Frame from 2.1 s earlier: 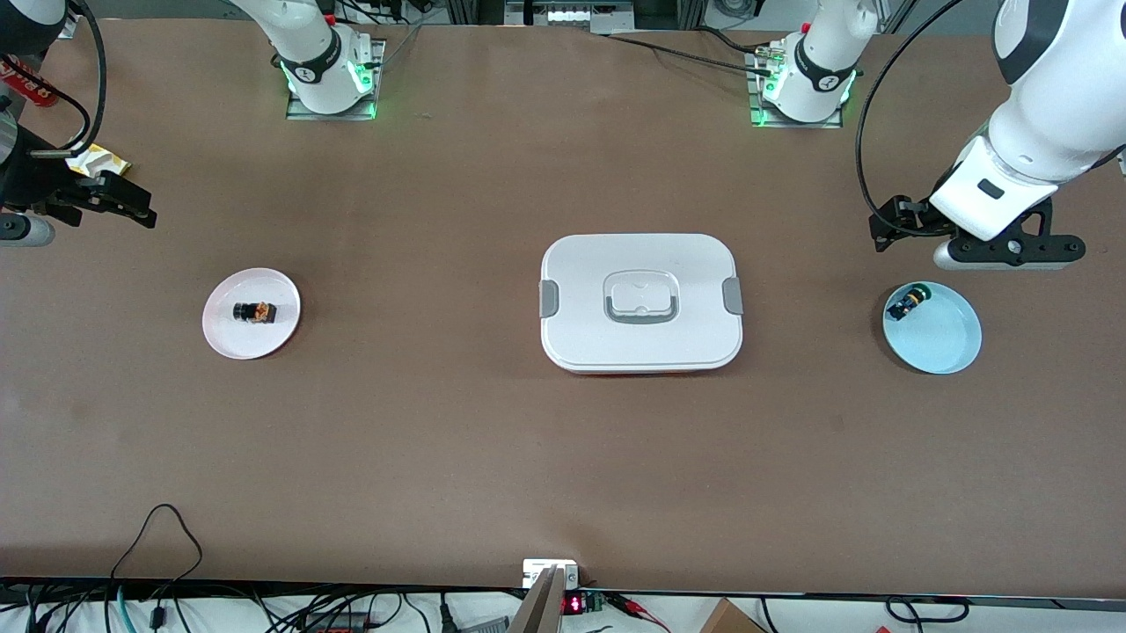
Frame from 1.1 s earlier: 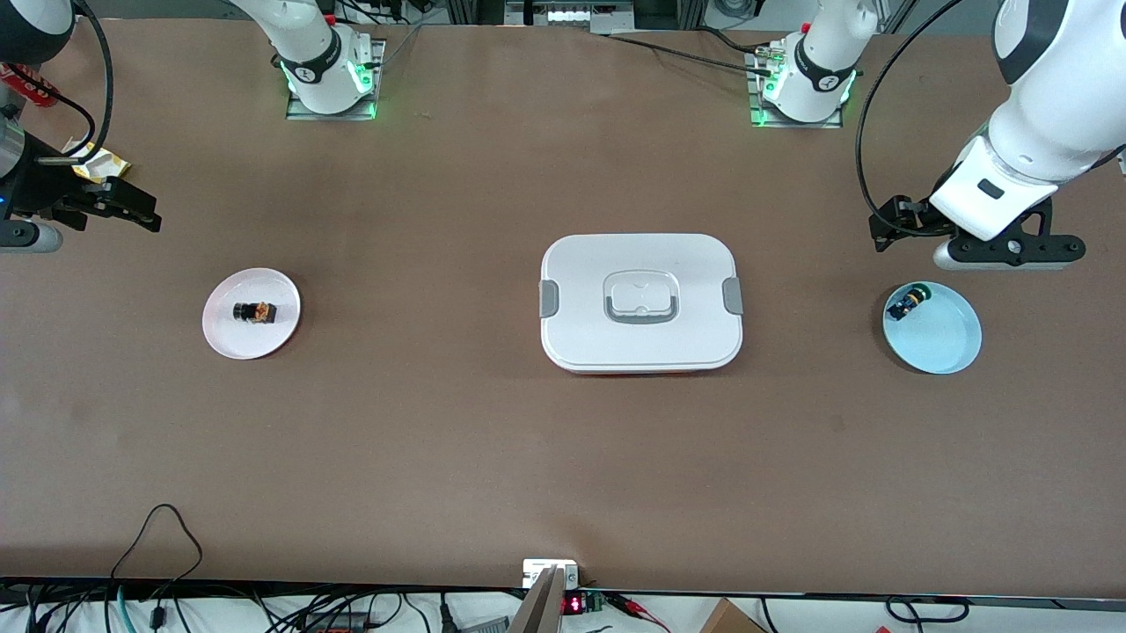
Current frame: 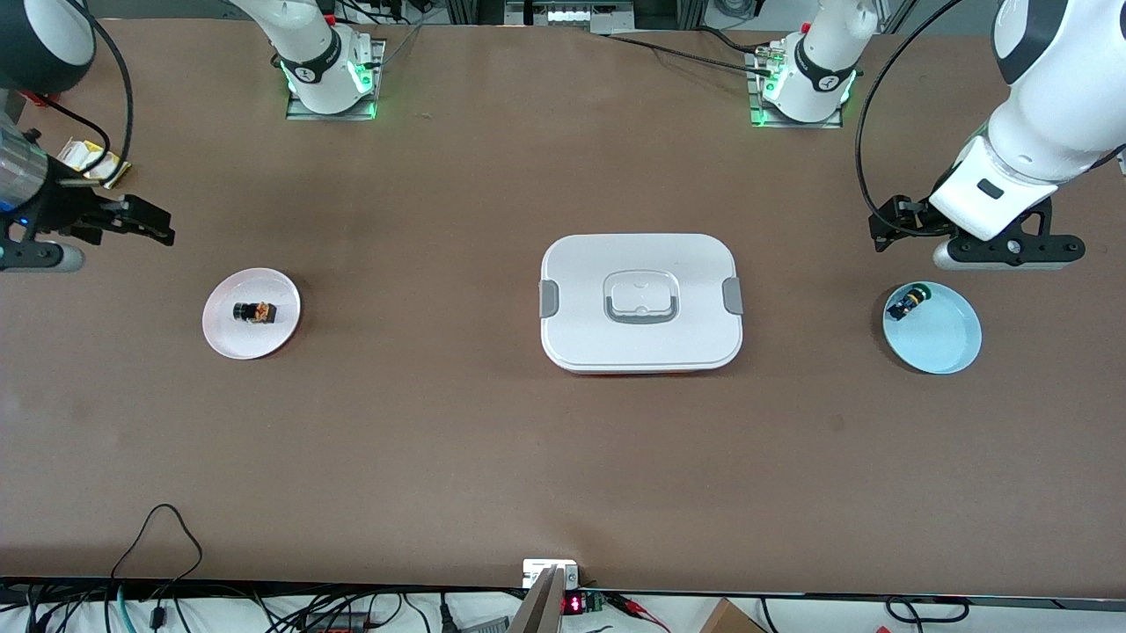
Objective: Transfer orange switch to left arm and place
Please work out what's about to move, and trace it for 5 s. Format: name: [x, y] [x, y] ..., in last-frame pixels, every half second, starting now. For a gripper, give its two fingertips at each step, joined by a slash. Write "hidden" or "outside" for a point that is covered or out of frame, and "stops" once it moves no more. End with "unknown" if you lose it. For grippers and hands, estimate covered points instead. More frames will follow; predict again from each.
robot's right gripper: [103, 237]/[169, 238] [135, 265]/[198, 265] [165, 295]/[223, 297] [174, 300]/[230, 304] [189, 305]/[240, 310] [206, 308]/[254, 313] [218, 310]/[264, 315] [225, 308]/[270, 313] [231, 308]/[276, 312] [235, 308]/[279, 312] [236, 313]/[269, 316]

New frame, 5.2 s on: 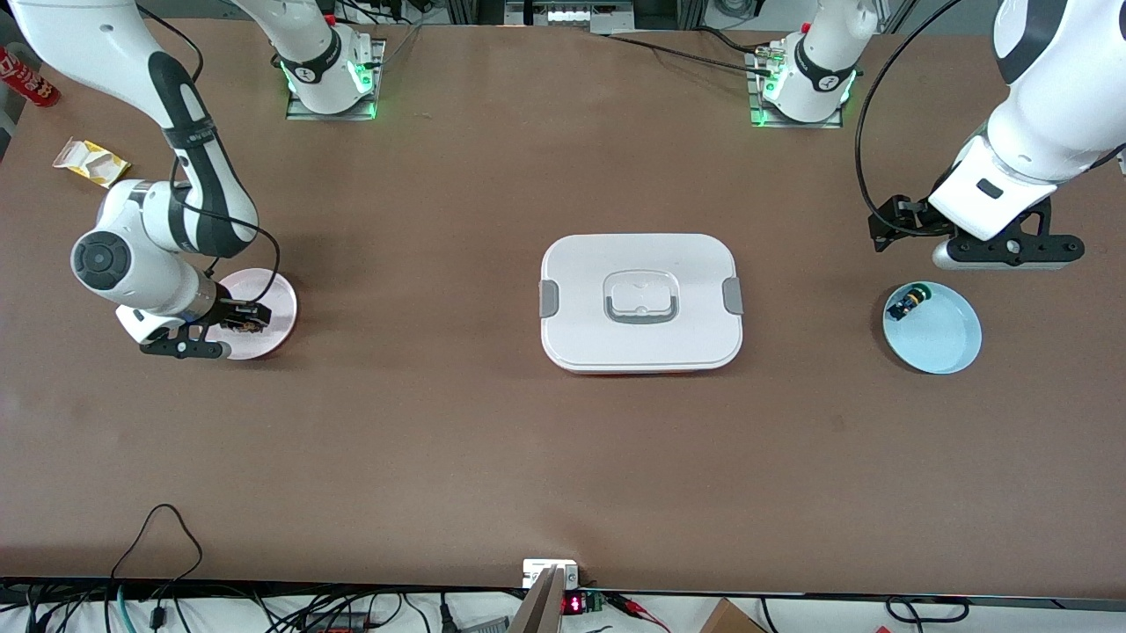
orange and black switch: [248, 315] [232, 311] [256, 296] [304, 280] [372, 266] [452, 257] [515, 247] [571, 239] [579, 240] [586, 241] [588, 241]
robot's left gripper: [879, 245]/[948, 245] [878, 245]/[948, 245] [878, 245]/[947, 245] [876, 245]/[945, 245] [823, 230]/[887, 237] [726, 169]/[769, 189] [665, 177]/[689, 201] [606, 198]/[623, 224] [580, 218]/[592, 239] [569, 220]/[579, 237] [573, 230]/[578, 240]
robot's right gripper: [227, 318]/[262, 321] [197, 317]/[239, 314] [241, 302]/[282, 289] [289, 298]/[320, 262] [373, 294]/[387, 245] [463, 281]/[465, 229] [532, 285]/[529, 233] [590, 265]/[588, 211] [599, 266]/[598, 212] stops

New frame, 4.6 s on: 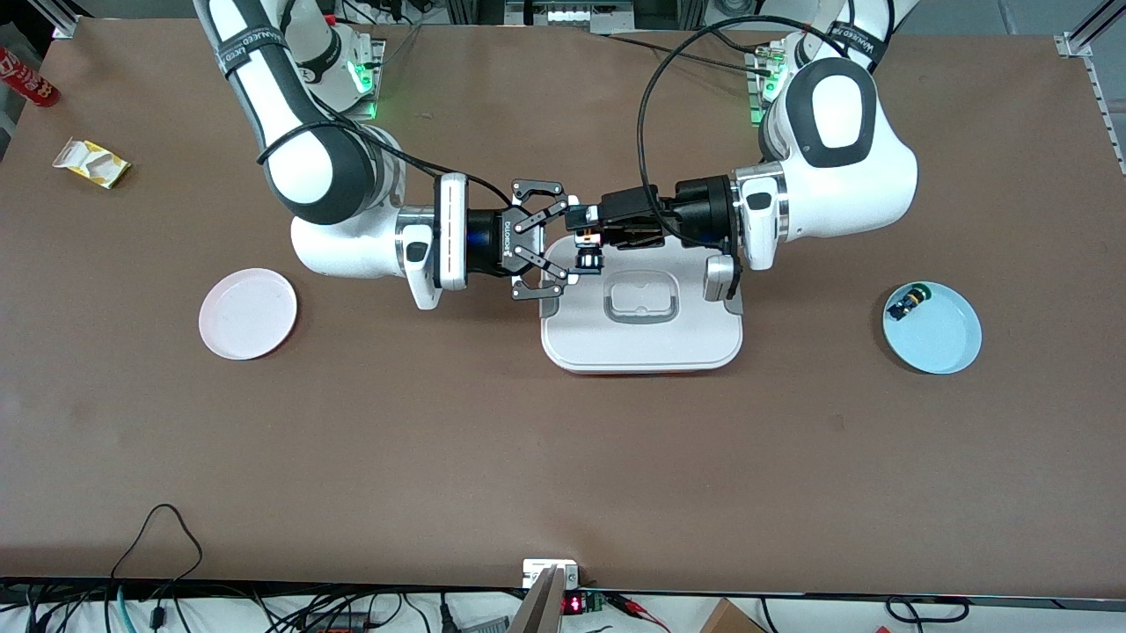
orange and black switch: [588, 241] [588, 241] [588, 241] [621, 247] [656, 253] [714, 255] [799, 277] hidden hidden hidden [943, 343]
robot's left gripper: [569, 222]/[579, 237] [573, 230]/[579, 240] [573, 230]/[579, 240] [592, 230]/[599, 242] [637, 233]/[650, 249] [704, 233]/[721, 252] [797, 255]/[811, 277] [880, 293]/[889, 315] [914, 312]/[919, 334] [944, 330]/[947, 351] [940, 332]/[944, 352]
robot's right gripper: [603, 266]/[604, 212] [603, 267]/[604, 212] [598, 273]/[599, 203] [583, 284]/[586, 209] [516, 305]/[521, 231] [441, 302]/[442, 236] [383, 290]/[399, 248] [298, 290]/[338, 265] [217, 263]/[272, 249] [122, 244]/[185, 238] [41, 233]/[112, 233]

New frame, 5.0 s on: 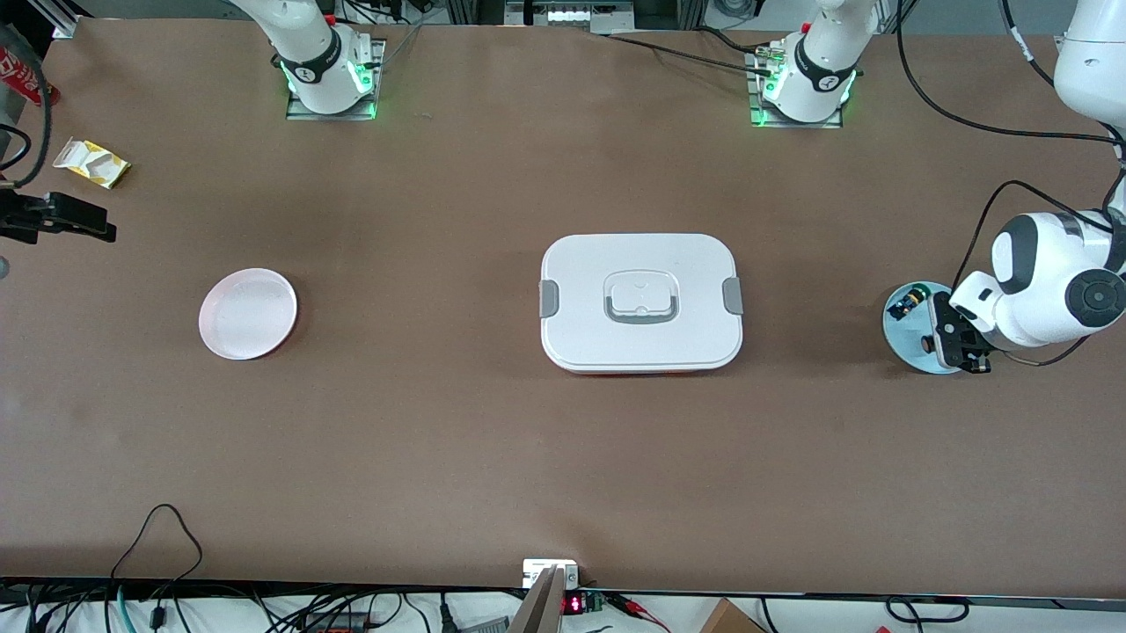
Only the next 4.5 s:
robot's left gripper: [940, 332]/[944, 352] [935, 331]/[938, 351] [936, 324]/[942, 362] [946, 307]/[953, 355] [927, 279]/[948, 330] [891, 249]/[940, 290] [889, 255]/[952, 271] [906, 248]/[972, 250] [910, 238]/[976, 240] [905, 233]/[972, 237]
robot's right gripper: [41, 234]/[112, 233] [40, 225]/[110, 230] [49, 227]/[118, 232] [63, 219]/[130, 223] [61, 212]/[129, 216] [61, 212]/[129, 215] [80, 217]/[148, 218] stops

